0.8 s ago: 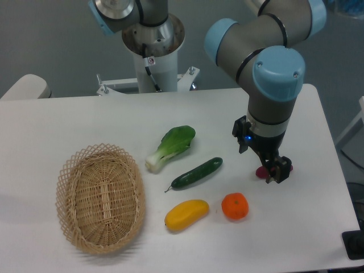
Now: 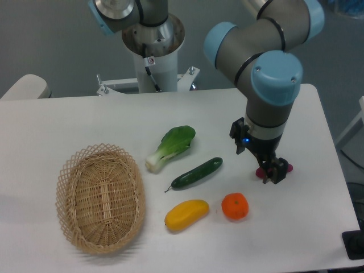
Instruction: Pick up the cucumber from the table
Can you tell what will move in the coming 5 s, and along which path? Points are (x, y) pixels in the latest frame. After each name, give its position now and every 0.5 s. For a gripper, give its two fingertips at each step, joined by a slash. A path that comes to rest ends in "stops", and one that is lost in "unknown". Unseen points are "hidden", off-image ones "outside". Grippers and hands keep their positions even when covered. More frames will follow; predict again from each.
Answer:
dark green cucumber: (197, 173) (197, 173) (197, 173) (197, 173) (197, 173) (200, 174) (208, 176) (216, 178) (227, 178) (244, 172) (261, 166)
gripper: (267, 179)/(242, 152) (241, 185)/(218, 161) (224, 185)/(204, 163) (213, 181)/(195, 159) (207, 178)/(189, 157) (204, 181)/(186, 160) (201, 178)/(193, 169) (212, 181)/(207, 174) (233, 184)/(226, 175) (267, 170)/(259, 161) (270, 168)/(263, 159)

